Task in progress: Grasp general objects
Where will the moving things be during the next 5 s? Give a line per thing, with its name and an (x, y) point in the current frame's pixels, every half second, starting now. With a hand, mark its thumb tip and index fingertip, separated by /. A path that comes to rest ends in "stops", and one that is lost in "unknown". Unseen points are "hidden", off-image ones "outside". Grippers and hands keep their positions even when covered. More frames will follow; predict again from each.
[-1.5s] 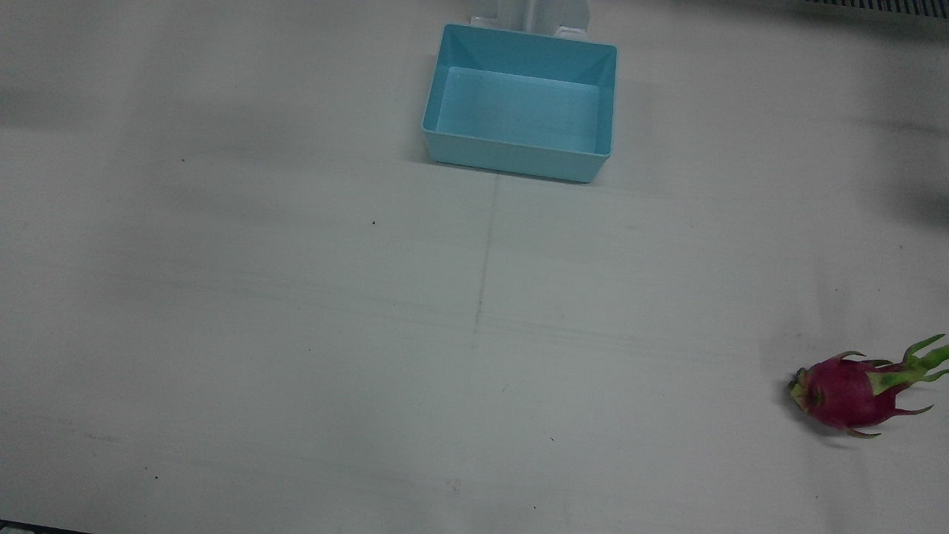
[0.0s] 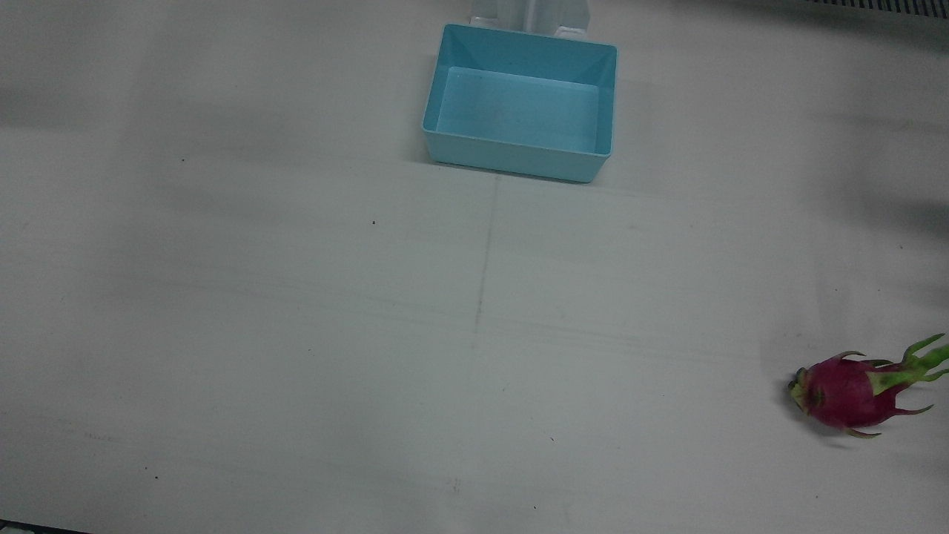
pink dragon fruit: (857, 390) (857, 390) (857, 390) (857, 390) (857, 390) (857, 390) (850, 388) (841, 381) (846, 372) (851, 362) (848, 355)
white five-fingered robot hand: outside outside outside (908, 296)/(868, 432) (892, 301)/(854, 436) (875, 306)/(840, 440) (855, 307)/(819, 438) (840, 305)/(806, 422) (840, 303)/(815, 401) (839, 301)/(825, 380) (836, 297)/(827, 376)

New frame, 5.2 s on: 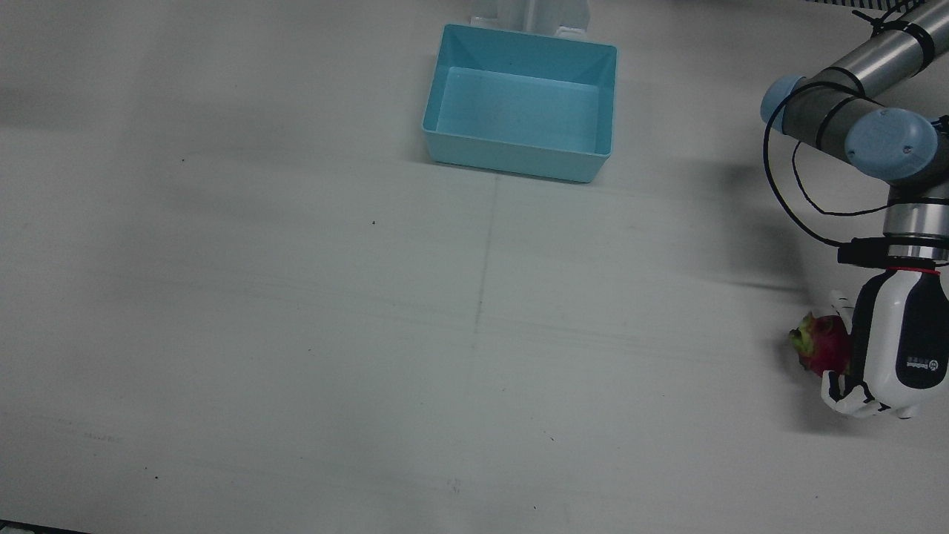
pink dragon fruit: (847, 352) (789, 322) (732, 293) (673, 224) (612, 124) (559, 37) (561, 25) (562, 12) (552, 41) (541, 71) (531, 101)
white five-fingered robot hand: (835, 295)/(827, 374) (792, 267)/(772, 335) (748, 239)/(718, 296) (682, 176)/(648, 221) (598, 88)/(568, 120) (526, 11)/(498, 32) (523, 7)/(484, 24) (519, 3)/(471, 17) (623, 76)/(583, 113) (731, 152)/(701, 215) (837, 227)/(817, 315)

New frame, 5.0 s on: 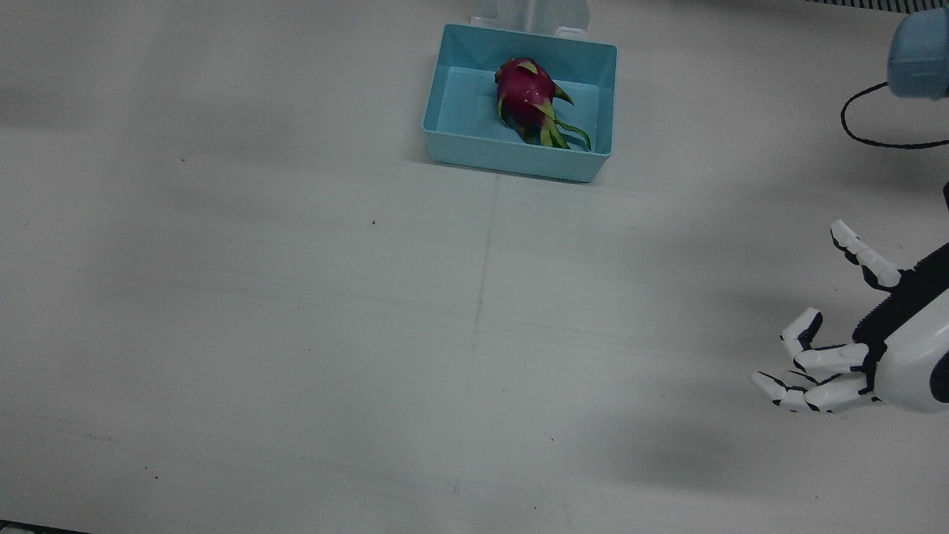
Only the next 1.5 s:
white five-fingered robot hand: (836, 225)/(816, 313) (852, 270)/(843, 379) (868, 315)/(870, 445) (882, 356)/(896, 506)

